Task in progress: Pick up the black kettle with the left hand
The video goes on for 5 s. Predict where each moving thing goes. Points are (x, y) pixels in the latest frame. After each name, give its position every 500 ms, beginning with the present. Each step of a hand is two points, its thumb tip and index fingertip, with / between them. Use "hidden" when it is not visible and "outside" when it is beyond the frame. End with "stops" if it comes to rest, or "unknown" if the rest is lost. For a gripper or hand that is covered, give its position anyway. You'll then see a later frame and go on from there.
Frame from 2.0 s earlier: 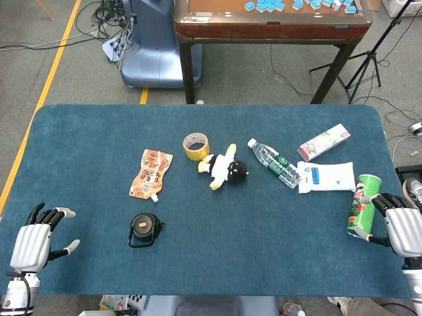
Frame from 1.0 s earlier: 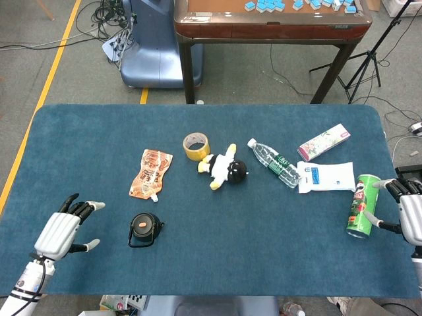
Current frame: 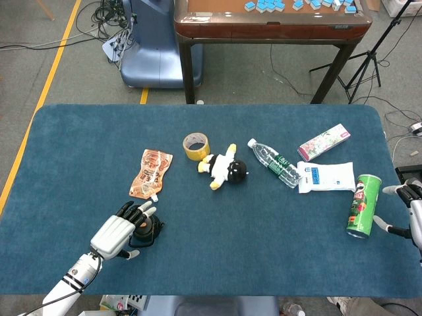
black kettle: (146, 228) (146, 226) (145, 213) (146, 204) (146, 204) (146, 204) (146, 204) (146, 204) (146, 205) (146, 206) (146, 208)
left robot hand: (138, 252)/(155, 209) (140, 246)/(155, 203) (135, 230)/(148, 188) (131, 218)/(140, 178) (127, 224)/(136, 194) (127, 233)/(137, 207) (131, 237)/(140, 215) (133, 236)/(142, 215) (135, 238)/(144, 217) (136, 238)/(143, 219) (137, 241)/(143, 223)
right robot hand: (375, 217)/(383, 190) (376, 219)/(386, 192) (377, 219)/(387, 193) (377, 219)/(386, 194) (375, 219)/(384, 193) (375, 218)/(384, 191) (377, 219)/(387, 193) (380, 220)/(390, 194) stops

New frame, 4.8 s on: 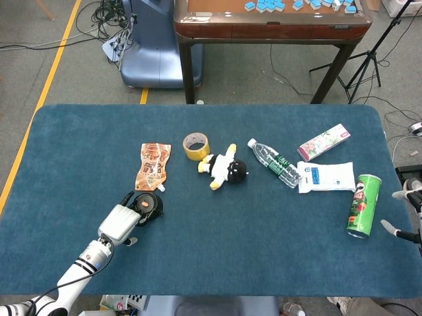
black kettle: (146, 207) (146, 209) (146, 211) (146, 212) (146, 213) (147, 218) (147, 223) (143, 233) (135, 227) (130, 221) (130, 215)
left robot hand: (136, 240)/(143, 221) (137, 243)/(142, 225) (138, 244)/(142, 226) (138, 244)/(142, 227) (138, 246)/(142, 230) (140, 247)/(138, 237) (141, 243)/(136, 237) (151, 239)/(136, 232) (148, 227)/(128, 223) (144, 217)/(122, 216) (142, 211)/(119, 212)

